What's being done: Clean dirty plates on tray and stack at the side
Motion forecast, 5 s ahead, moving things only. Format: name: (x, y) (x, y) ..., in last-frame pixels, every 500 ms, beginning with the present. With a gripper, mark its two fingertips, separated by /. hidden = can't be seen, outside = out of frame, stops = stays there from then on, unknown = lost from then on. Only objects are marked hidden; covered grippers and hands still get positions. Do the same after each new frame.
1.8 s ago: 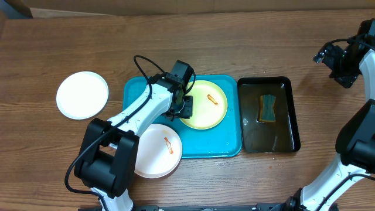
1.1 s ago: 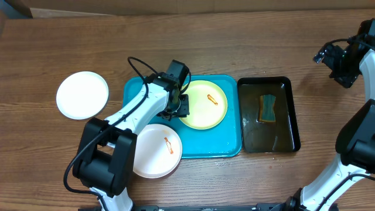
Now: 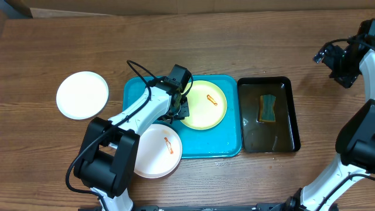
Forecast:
green and yellow sponge: (267, 108) (267, 108) (267, 108) (267, 108) (267, 108) (267, 108) (267, 108) (268, 119) (267, 116) (267, 113) (267, 111)
robot's right gripper: (314, 60)/(335, 78) (314, 60)/(335, 78) (314, 60)/(335, 78) (314, 60)/(335, 78) (317, 50)/(337, 68) (295, 85)/(298, 88) (265, 109)/(279, 114) (267, 121)/(271, 122) (259, 103)/(278, 108) (264, 104)/(271, 105) (263, 104)/(275, 107)

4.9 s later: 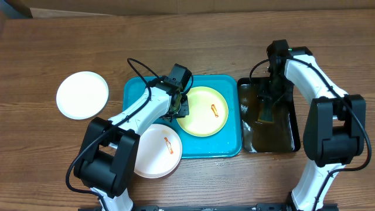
green and yellow sponge: (267, 111) (268, 111) (269, 110) (271, 109) (270, 108) (268, 106) (270, 108) (272, 108) (272, 104) hidden hidden
robot's left gripper: (172, 113)/(179, 112) (172, 113)/(179, 112) (172, 111)/(181, 110) (174, 110)/(178, 109) (174, 109)/(179, 109) (175, 109)/(180, 108) (176, 108)/(181, 108) (178, 110)/(179, 110) (176, 111)/(176, 111) stops
robot's right gripper: (262, 103)/(276, 105) (267, 111)/(271, 112) (269, 113)/(269, 113) (272, 104)/(272, 104) (271, 103)/(271, 103) (268, 101)/(268, 101) (268, 104)/(268, 104) (274, 104)/(274, 104) (267, 97)/(267, 97) (226, 98)/(226, 98) (221, 102)/(221, 102)

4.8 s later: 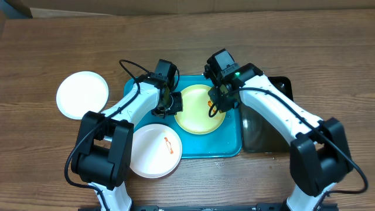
green and yellow sponge: hidden (218, 105) (214, 109) (211, 113) (218, 113) (241, 109) (264, 105) (267, 104) stops
robot's right gripper: (222, 99)/(222, 99) (217, 101)/(217, 101) (214, 106)/(214, 106) (211, 111)/(211, 111) (196, 107)/(196, 107) (245, 98)/(245, 98) (264, 102)/(267, 102) (264, 99)/(279, 100) (260, 110)/(275, 112) (259, 96)/(275, 98) (284, 71)/(311, 81)

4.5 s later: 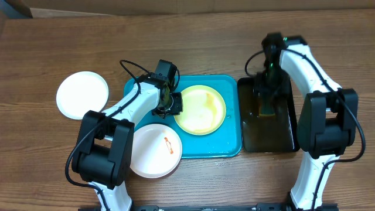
yellow plate: (200, 110) (199, 110) (194, 102) (206, 80) (247, 80) (275, 80) (276, 85) (259, 92) (193, 76) (111, 73) (79, 84)
robot's left gripper: (172, 112)/(178, 111) (175, 111)/(175, 111) (169, 103)/(169, 103) (179, 75)/(179, 75) (225, 78)/(225, 78) (262, 78)/(262, 79) (264, 71)/(264, 71) (246, 83)/(246, 83) (168, 69)/(168, 69) (77, 87)/(77, 86) (52, 100)/(52, 99)
robot's right gripper: (259, 96)/(275, 98) (284, 71)/(311, 81) (315, 74)/(340, 89) stops

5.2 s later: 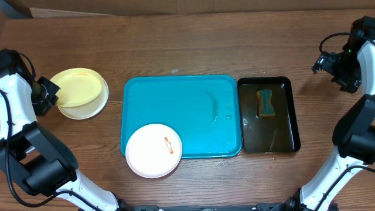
yellow plate: (77, 87) (82, 95) stops
white plate with sauce streak: (154, 151) (154, 151) (154, 151) (154, 151) (154, 151) (154, 151) (154, 151) (154, 151) (159, 132) (165, 118) (177, 120)
robot's left gripper: (55, 103)/(56, 103) (76, 110)/(83, 100) (124, 115)/(131, 110) (116, 154)/(127, 147) (121, 170)/(132, 161) (129, 172)/(144, 161) (132, 177)/(142, 167) (136, 177)/(139, 174) (140, 150)/(140, 150) (144, 129)/(144, 129) (151, 132)/(160, 126)

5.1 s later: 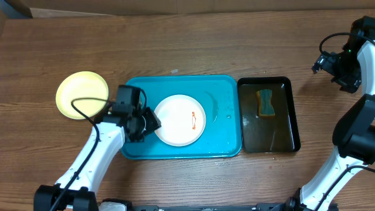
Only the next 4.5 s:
robot's right gripper: (315, 74)/(341, 89) (315, 74)/(341, 89) (315, 74)/(341, 89) (306, 63)/(328, 79) (286, 63)/(306, 79) (261, 78)/(288, 85) (258, 98)/(279, 102) (257, 101)/(275, 104) (256, 105)/(277, 108) (256, 110)/(277, 113)

